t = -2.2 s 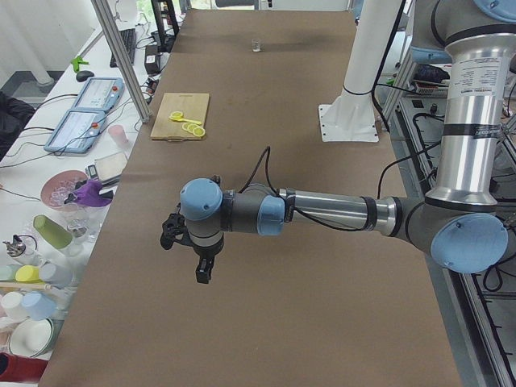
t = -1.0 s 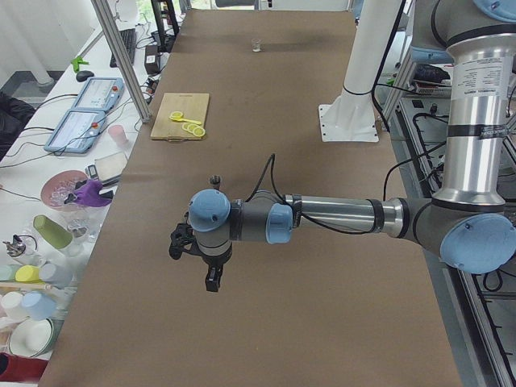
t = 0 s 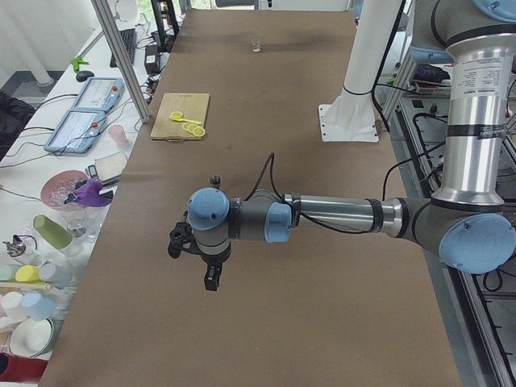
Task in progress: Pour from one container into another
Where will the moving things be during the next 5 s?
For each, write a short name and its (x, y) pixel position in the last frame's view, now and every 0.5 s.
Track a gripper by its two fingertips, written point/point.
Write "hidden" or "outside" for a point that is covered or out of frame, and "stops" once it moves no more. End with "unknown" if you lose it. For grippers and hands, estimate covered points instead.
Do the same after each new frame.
robot's left gripper: (216, 284)/(223, 254) (212, 279)/(219, 250) (205, 272)/(214, 243) (196, 263)/(206, 235) (188, 253)/(200, 226) (174, 217)/(187, 192) (171, 177)/(182, 155) (178, 155)/(186, 136) (203, 160)/(207, 142) (217, 170)/(219, 151) (232, 174)/(233, 155)
robot's right gripper: (271, 8)/(272, 1) (271, 8)/(271, 1) (271, 8)/(271, 0) (271, 8)/(271, 0) (270, 7)/(271, 0) (270, 6)/outside (270, 6)/outside (268, 10)/(267, 3) (268, 15)/(264, 10) (273, 17)/(264, 13) (275, 23)/(265, 20)

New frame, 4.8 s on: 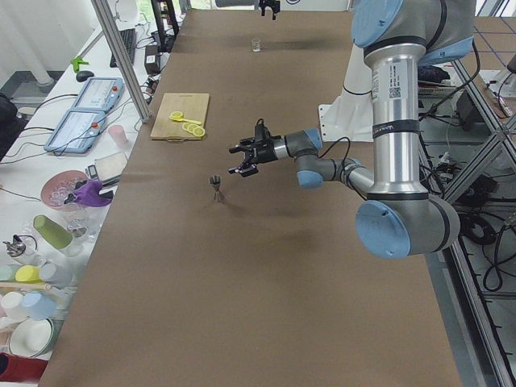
robot's left gripper: (228, 171)/(229, 152) (234, 180)/(233, 161) (231, 185)/(231, 167) (226, 181)/(225, 164) (219, 184)/(218, 167) (216, 190)/(215, 173) (215, 193)/(213, 176) (215, 196)/(212, 179) (216, 198)/(213, 181) stops
robot's right gripper: (274, 21)/(264, 17) (276, 26)/(266, 23) (271, 28)/(261, 24) (267, 32)/(258, 28) (266, 38)/(257, 34) (262, 44)/(254, 39) (263, 46)/(254, 41) (262, 49)/(253, 43) (261, 50)/(252, 45) stops

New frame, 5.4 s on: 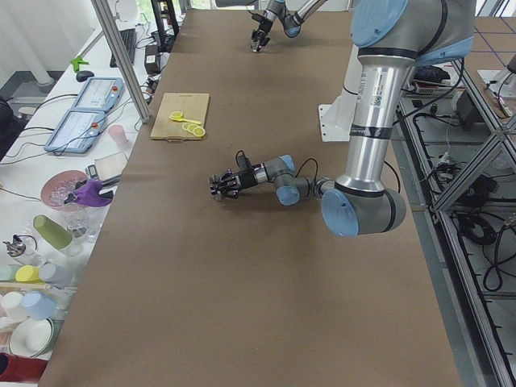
steel jigger: (216, 188) (216, 183) (216, 179) (215, 174) (217, 160) (219, 145) (222, 131) (231, 118) (241, 104) (241, 97) (242, 94)
small clear glass cup: (256, 46) (251, 46) (247, 46) (243, 46) (242, 47) (241, 48) (240, 49) (243, 50) (247, 51) stops
robot's left gripper: (212, 194)/(211, 188) (212, 191)/(211, 187) (211, 188)/(210, 184) (211, 180)/(210, 176) (215, 164)/(214, 160) (216, 150)/(216, 147) (219, 137)/(220, 134) (227, 121)/(229, 118) (238, 107)/(242, 106) (239, 100)/(243, 99) (238, 95)/(241, 94)
robot's right gripper: (257, 52)/(253, 49) (257, 51)/(253, 49) (256, 53)/(250, 51) (246, 53)/(240, 51) (245, 54)/(237, 53) (244, 56)/(236, 54) (245, 56)/(237, 54) (248, 56)/(239, 54) (252, 58)/(244, 56) stops

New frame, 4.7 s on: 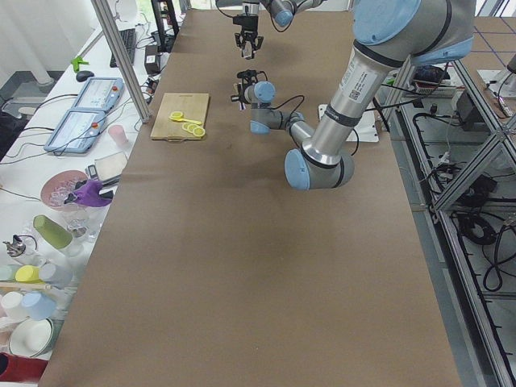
robot's left gripper: (238, 99)/(241, 98) (239, 92)/(243, 92) (241, 87)/(245, 87) stops

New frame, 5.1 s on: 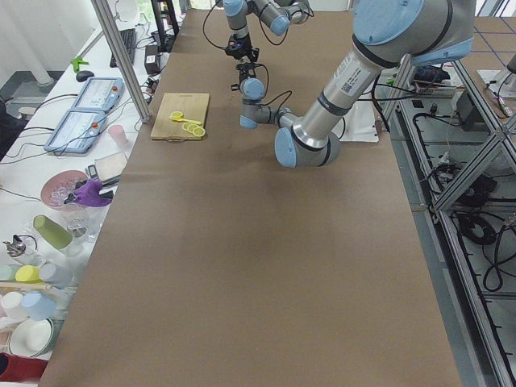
small clear glass cup: (245, 58) (245, 58) (245, 58) (245, 58) (244, 58) (244, 56) (246, 50) (248, 44) (252, 39) (255, 38) (257, 39)
robot's left gripper: (242, 86)/(245, 86) (241, 86)/(245, 86) (241, 86)/(245, 86) (242, 86)/(245, 86) (241, 86)/(245, 86) (241, 86)/(245, 85) (242, 86)/(245, 85) (241, 86)/(245, 85) (239, 91)/(243, 91) (238, 102)/(242, 101) (236, 109)/(240, 108)
robot's right gripper: (253, 67)/(245, 66) (253, 67)/(245, 66) (253, 66)/(245, 65) (253, 67)/(244, 66) (250, 69)/(241, 68) (251, 67)/(242, 66) (252, 58)/(243, 56) (252, 51)/(244, 48) (256, 47)/(250, 44) (257, 45)/(252, 42) (260, 46)/(255, 43)

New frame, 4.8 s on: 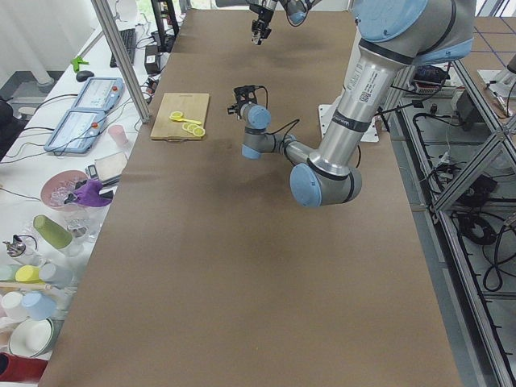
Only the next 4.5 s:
steel jigger: (239, 106) (243, 115) (243, 125) (237, 140) (231, 151) (224, 159) (218, 168) (214, 176) (207, 178) (200, 172)
small clear glass cup: (256, 39) (258, 40) (259, 41) (258, 45) (257, 47) (258, 49) stops
robot's left gripper: (236, 106)/(240, 105) (238, 114)/(242, 113) (242, 128)/(246, 126) (237, 142)/(240, 139) (225, 158)/(227, 155) (218, 166)/(219, 162) (213, 174)/(212, 170) (209, 185)/(208, 181) (200, 185)/(199, 182) (196, 180)/(195, 176)
robot's right gripper: (259, 45)/(254, 42) (261, 47)/(256, 44) (260, 47)/(255, 44) (257, 50)/(253, 47) (258, 53)/(254, 50) (259, 55)/(254, 52) (259, 55)/(255, 52) stops

